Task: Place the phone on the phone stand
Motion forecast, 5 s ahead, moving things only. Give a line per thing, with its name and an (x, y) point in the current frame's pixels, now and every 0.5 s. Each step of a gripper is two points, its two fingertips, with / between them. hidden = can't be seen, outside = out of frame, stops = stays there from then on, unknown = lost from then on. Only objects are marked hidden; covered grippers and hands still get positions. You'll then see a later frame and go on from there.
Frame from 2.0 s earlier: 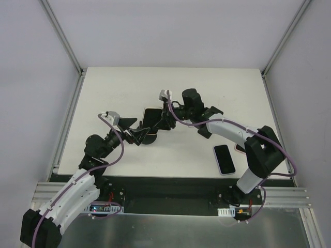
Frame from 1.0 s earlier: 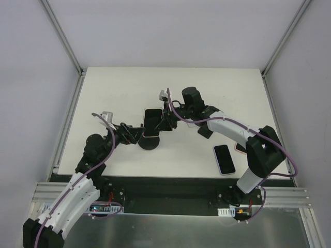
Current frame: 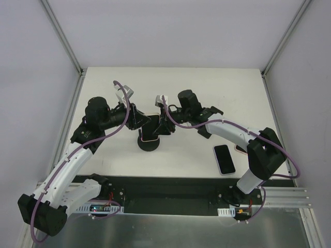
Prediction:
phone in cream case: (150, 128) (150, 127) (147, 126) (147, 126) (147, 126) (147, 126) (134, 119) (111, 106) (88, 93) (81, 88) (81, 89)
black round-base phone stand: (149, 137) (149, 136) (149, 135) (149, 135) (149, 135) (149, 135) (138, 129) (119, 119) (100, 108) (92, 103) (91, 103)
robot's left gripper: (148, 116)/(151, 118) (142, 115)/(151, 120) (127, 118)/(143, 117) (133, 121)/(154, 120) (135, 119)/(157, 117) (136, 118)/(155, 116) (135, 116)/(151, 116) (101, 101)/(117, 103) (80, 79)/(94, 82) (75, 75)/(90, 78) (74, 79)/(89, 79)
robot's right gripper: (153, 133)/(153, 129) (153, 132)/(153, 129) (145, 135)/(150, 121) (172, 115)/(182, 102) (174, 115)/(184, 103) (175, 113)/(185, 102) (175, 113)/(185, 102) (175, 113)/(185, 102) (172, 116)/(181, 106) stops

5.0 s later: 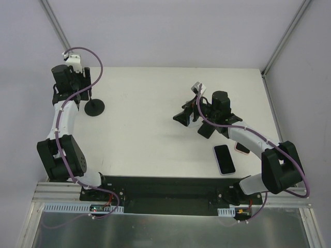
silver phone stand: (192, 115) (192, 115) (192, 115) (192, 115) (190, 116) (172, 125) (168, 128) stops
robot's left gripper: (74, 78)/(89, 79) (73, 81)/(90, 79) (75, 87)/(92, 78) (118, 101)/(133, 101) (118, 100)/(133, 103) (119, 102)/(134, 104) (120, 103)/(135, 106) (127, 103)/(140, 107) (154, 122)/(170, 124) (160, 119)/(179, 116) (160, 123)/(176, 121)
robot's right gripper: (173, 117)/(182, 107) (174, 116)/(183, 106) (182, 106)/(197, 102) (187, 106)/(202, 103) (182, 108)/(196, 105) (167, 115)/(179, 115) (156, 121)/(174, 119) (203, 134)/(221, 134) (201, 137)/(218, 138) (208, 138)/(224, 137) (207, 143)/(223, 141)

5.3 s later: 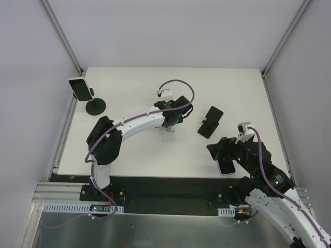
silver phone stand: (168, 128) (163, 125) (126, 108) (115, 104) stops
phone in lavender case: (224, 159) (224, 159) (224, 159) (224, 159) (224, 159) (224, 159) (224, 159) (213, 156) (208, 153) stops
robot's left gripper: (159, 121)/(174, 119) (157, 117)/(168, 117) (114, 96)/(125, 96) (109, 95)/(120, 95) (106, 94)/(123, 93) (116, 81)/(135, 78) (133, 95)/(150, 96) (134, 94)/(151, 96) (157, 106)/(169, 111) (196, 136)/(205, 149) (204, 139)/(215, 153)
robot's right gripper: (208, 146)/(224, 143) (207, 147)/(223, 143) (203, 148)/(218, 144) (203, 147)/(218, 144) (204, 148)/(219, 145) (210, 148)/(227, 150) (226, 148)/(239, 160) (209, 151)/(222, 160) (204, 141)/(218, 149) (238, 133)/(251, 142) (262, 147)/(279, 153)

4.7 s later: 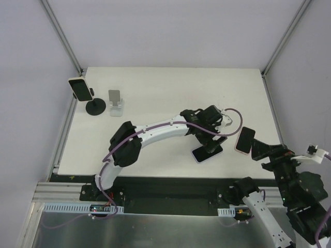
phone in lavender case: (207, 151) (207, 151) (207, 151) (206, 150) (183, 156) (179, 157) (175, 158) (172, 155) (154, 126) (123, 91) (115, 93)
robot's left gripper: (203, 137)/(213, 151) (201, 143)/(212, 156) (203, 144)/(215, 158) (201, 146)/(210, 156) (175, 151)/(186, 160) (168, 151)/(183, 162) (170, 152)/(182, 163) (173, 155)/(180, 161) (163, 140)/(172, 147) (113, 83)/(127, 84) (103, 90)/(116, 90)
robot's right gripper: (253, 138)/(268, 146) (262, 149)/(280, 155) (260, 150)/(278, 155) (256, 149)/(274, 154) (242, 147)/(260, 151) (237, 146)/(254, 150) (238, 146)/(256, 150) (238, 146)/(256, 150) (238, 146)/(256, 150) (237, 146)/(255, 149) (234, 146)/(252, 149)

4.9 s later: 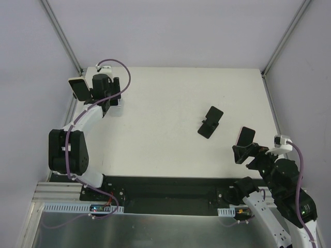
black folding phone stand: (210, 122) (210, 122) (210, 122) (210, 122) (210, 122) (210, 122) (210, 122) (208, 121) (187, 129) (168, 136) (167, 137)
robot's left gripper: (104, 90)/(117, 90) (107, 91)/(119, 90) (108, 91)/(120, 91) (108, 91)/(120, 91) (106, 92)/(121, 91) (114, 76)/(134, 77) (152, 86)/(168, 94) (161, 93)/(176, 102) (161, 93)/(176, 102) (162, 100)/(177, 106) (167, 101)/(182, 108)
robot's right gripper: (234, 146)/(252, 149) (229, 142)/(246, 145) (228, 143)/(245, 146) (228, 143)/(245, 146) (228, 143)/(245, 146) (220, 139)/(238, 143) (214, 123)/(225, 130) (211, 116)/(215, 119) (197, 120)/(197, 120) (173, 132)/(173, 132) (178, 133)/(186, 132)

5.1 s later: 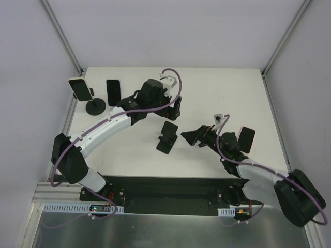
black folding phone stand: (167, 137) (167, 137) (167, 137) (167, 137) (168, 137) (153, 107) (144, 94) (141, 94) (138, 96) (138, 96) hidden
robot's left gripper: (165, 106)/(181, 114) (165, 123)/(181, 133) (163, 125)/(179, 134) (164, 126)/(178, 134) (164, 126)/(176, 132) (150, 108)/(162, 111) (136, 84)/(147, 85) (134, 87)/(146, 89) (131, 90)/(143, 91) (124, 75)/(144, 74) (143, 113)/(159, 117)
robot's right gripper: (182, 133)/(191, 132) (191, 137)/(203, 139) (195, 136)/(207, 138) (195, 136)/(207, 138) (195, 136)/(207, 138) (195, 137)/(206, 139) (195, 136)/(206, 137) (194, 136)/(205, 137) (195, 136)/(206, 137) (195, 136)/(206, 137) (192, 138)/(204, 139)

